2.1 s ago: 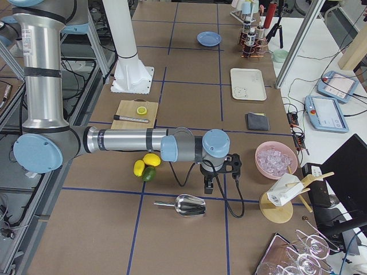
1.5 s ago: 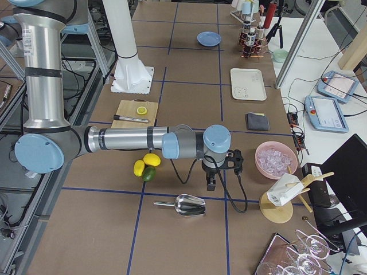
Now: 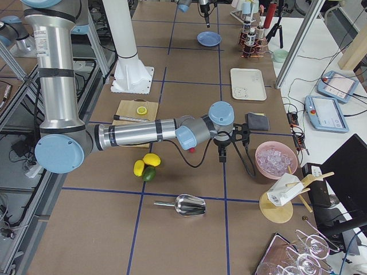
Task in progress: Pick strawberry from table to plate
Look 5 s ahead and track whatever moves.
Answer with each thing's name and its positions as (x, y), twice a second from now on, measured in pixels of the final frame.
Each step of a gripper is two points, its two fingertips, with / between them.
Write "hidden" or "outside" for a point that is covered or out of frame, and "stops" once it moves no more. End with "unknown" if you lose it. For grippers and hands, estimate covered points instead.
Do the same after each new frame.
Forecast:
blue plate: (209, 39) (209, 39) (209, 39) (210, 36) (211, 34) (212, 31) (209, 47) (206, 64) (204, 75) (202, 78) (199, 80)
robot's left gripper: (208, 25)/(208, 29) (209, 29)/(210, 33) (209, 31)/(210, 34) (209, 33)/(209, 33) (207, 31)/(207, 31) (211, 26)/(211, 26) (212, 43)/(212, 43) (204, 64)/(204, 64) (197, 71)/(197, 71) (196, 70)/(196, 71) (198, 61)/(199, 64)
robot's right gripper: (223, 140)/(223, 158) (223, 139)/(223, 156) (223, 138)/(223, 156) (223, 138)/(223, 156) (223, 138)/(223, 156) (222, 138)/(223, 156) (221, 133)/(220, 151) (214, 125)/(213, 141) (206, 129)/(205, 144) (204, 130)/(202, 145) (200, 131)/(199, 146)

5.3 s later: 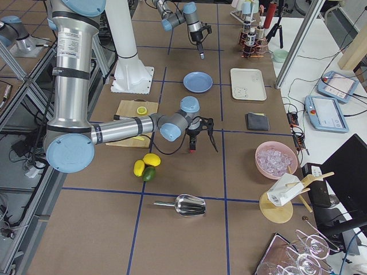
red strawberry: (192, 150) (192, 150) (192, 150) (192, 148) (192, 143) hidden hidden hidden hidden hidden (198, 81)
robot's left gripper: (202, 55)/(202, 59) (204, 52)/(204, 55) (204, 51)/(205, 55) (203, 51)/(204, 55) (205, 49)/(206, 53) (213, 37)/(212, 42) (218, 19)/(216, 25) (220, 3)/(216, 10) stops
robot's right gripper: (195, 135)/(194, 149) (192, 140)/(191, 154) (191, 145)/(191, 157) (191, 148)/(191, 154) (193, 138)/(193, 143) (202, 109)/(201, 114) (200, 79)/(200, 83) (196, 75)/(195, 78) (196, 77)/(196, 81) (198, 78)/(198, 81) (200, 75)/(199, 83)

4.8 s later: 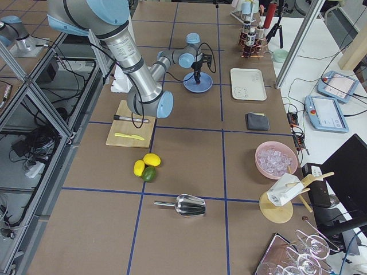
robot's left gripper: (220, 0)/(217, 7) (221, 0)/(217, 7) outside/(218, 2) outside outside outside stops
robot's right gripper: (199, 78)/(198, 82) (203, 72)/(202, 81) (212, 73)/(212, 82) (220, 104)/(225, 117) (213, 142)/(220, 160) (208, 164)/(212, 184) (205, 182)/(207, 203) (206, 183)/(207, 204) stops

